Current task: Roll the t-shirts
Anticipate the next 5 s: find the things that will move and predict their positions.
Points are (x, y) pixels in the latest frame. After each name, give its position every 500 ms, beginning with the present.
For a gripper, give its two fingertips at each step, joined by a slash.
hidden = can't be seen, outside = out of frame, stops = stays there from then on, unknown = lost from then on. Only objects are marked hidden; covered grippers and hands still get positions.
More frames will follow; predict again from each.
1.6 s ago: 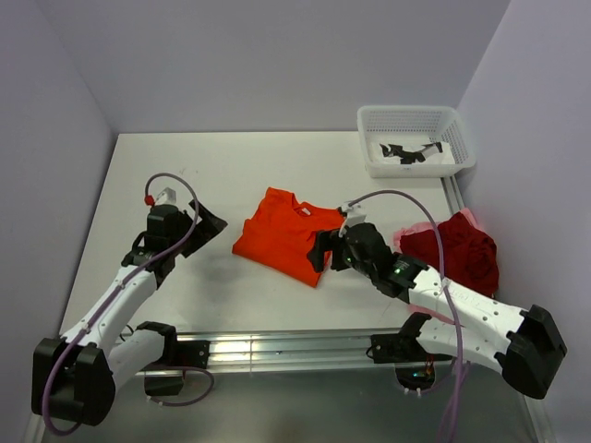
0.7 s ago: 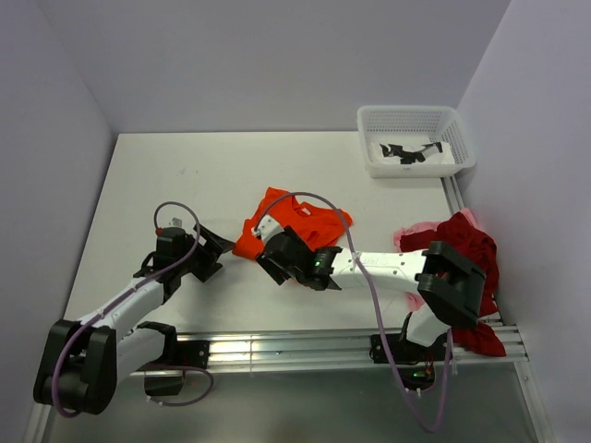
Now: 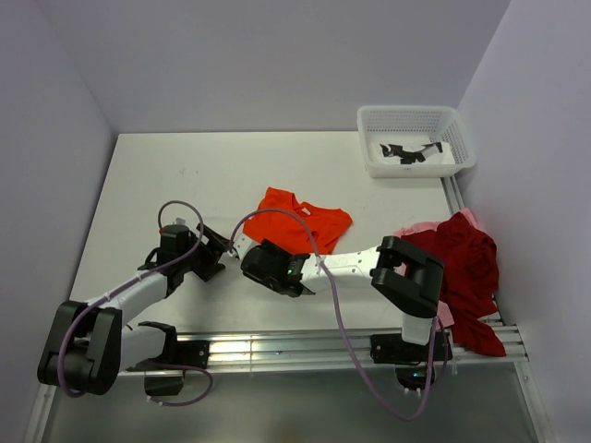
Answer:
orange t-shirt: (290, 235) (290, 235) (290, 235) (290, 235) (289, 235) (286, 237) (285, 238) (284, 238) (281, 236) (277, 235) (274, 237)
robot's left gripper: (224, 264)/(236, 244) (227, 260)/(239, 241) (235, 255)/(242, 240) (243, 245)/(243, 244) (240, 247)/(240, 247) (241, 245)/(241, 245) (238, 245)/(238, 245) (237, 241)/(237, 241) (229, 239)/(233, 233) (211, 242)/(223, 224) (206, 241)/(219, 224)
robot's right gripper: (271, 272)/(281, 256) (271, 268)/(282, 253) (270, 263)/(282, 248) (270, 261)/(283, 246) (267, 270)/(283, 248) (264, 276)/(278, 252) (265, 267)/(278, 246) (268, 256)/(275, 246) (272, 254)/(272, 254) (266, 255)/(266, 255) (259, 262)/(259, 262)

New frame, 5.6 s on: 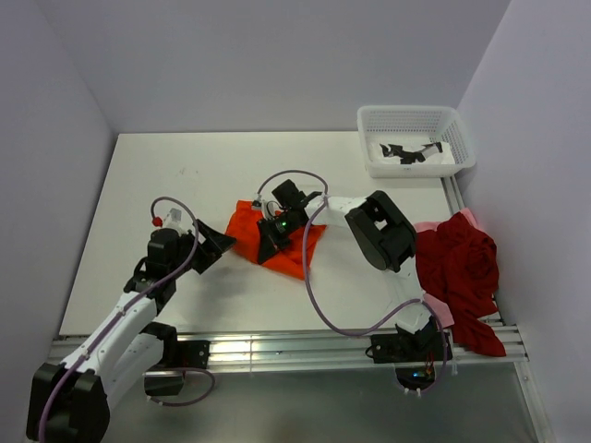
robot's left gripper: (220, 254)/(235, 239) (222, 240)/(239, 224) (223, 244)/(229, 238) (225, 239)/(225, 239) (225, 239)/(225, 239) (220, 239)/(224, 234) (211, 240)/(226, 225) (225, 256)/(241, 242) (225, 257)/(240, 243) (226, 251)/(240, 238) (236, 239)/(248, 229)

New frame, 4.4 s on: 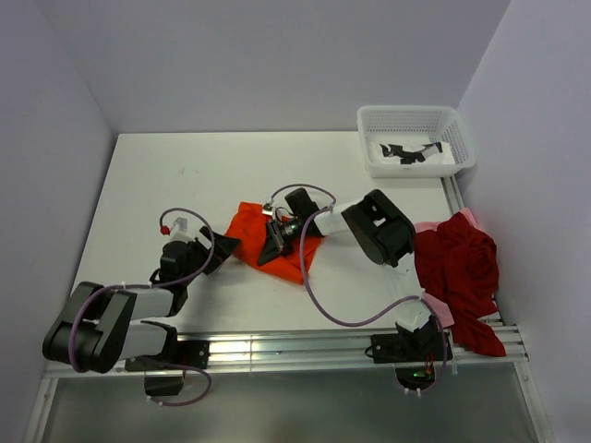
robot's left gripper: (224, 253)/(239, 240) (233, 242)/(246, 230) (237, 239)/(247, 230) (242, 237)/(244, 236) stops
robot's right gripper: (259, 264)/(259, 264) (258, 264)/(258, 264) (258, 265)/(258, 265) (258, 266)/(258, 266) (256, 262)/(262, 264) (267, 256)/(281, 253) (281, 274)/(292, 270) (287, 279)/(288, 279) (289, 282)/(305, 278) (262, 268)/(284, 252) (249, 283)/(266, 263)

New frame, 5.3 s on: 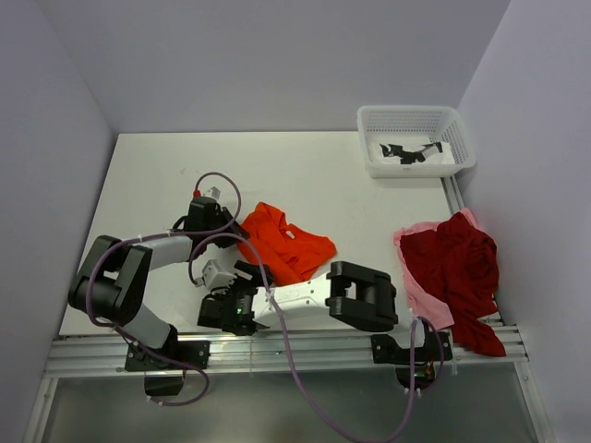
robot's left gripper: (246, 236)/(249, 235) (248, 237)/(250, 236) (247, 239)/(250, 238) (248, 240)/(250, 238) (247, 242)/(250, 240) (229, 244)/(250, 230) (214, 238)/(234, 222) (223, 252)/(241, 239) (236, 251)/(253, 240) (245, 237)/(257, 228) (248, 235)/(249, 234)
robot's right gripper: (252, 283)/(265, 265) (256, 277)/(267, 264) (264, 270)/(274, 258) (266, 269)/(274, 258) (272, 266)/(272, 265) (271, 270)/(273, 268) (269, 272)/(271, 270) (265, 269)/(267, 268) stops

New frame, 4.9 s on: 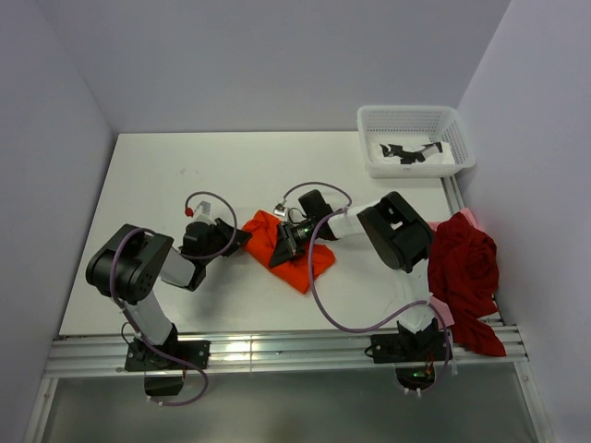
robot's right gripper: (270, 267)/(271, 267) (274, 267)/(283, 265) (288, 276)/(300, 273) (296, 279)/(310, 276) (301, 269)/(321, 263) (269, 270)/(291, 252) (256, 283)/(271, 263) (267, 280)/(276, 262) (267, 270)/(277, 255) (268, 265)/(278, 251) (270, 263)/(280, 251)

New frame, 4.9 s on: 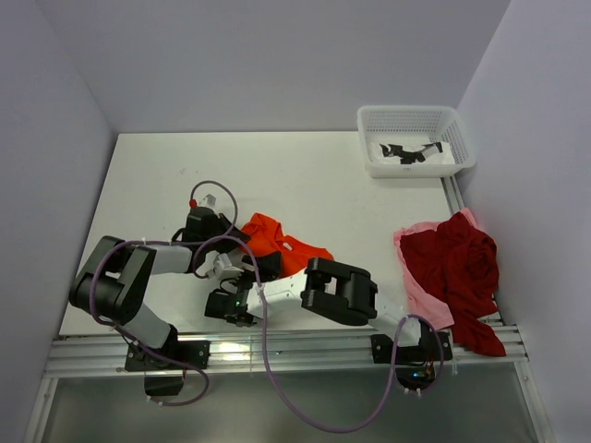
robot's left gripper: (247, 239)/(249, 238) (246, 240)/(247, 238) (244, 242)/(248, 239) (226, 240)/(241, 229) (226, 247)/(242, 235) (230, 242)/(246, 231) (230, 244)/(246, 232) (237, 235)/(249, 225) (240, 239)/(240, 239) (228, 241)/(240, 230) (221, 247)/(236, 232)
robot's right gripper: (270, 264)/(279, 251) (271, 262)/(279, 252) (278, 263)/(279, 262) (277, 265)/(279, 263) (275, 265)/(276, 264) stops

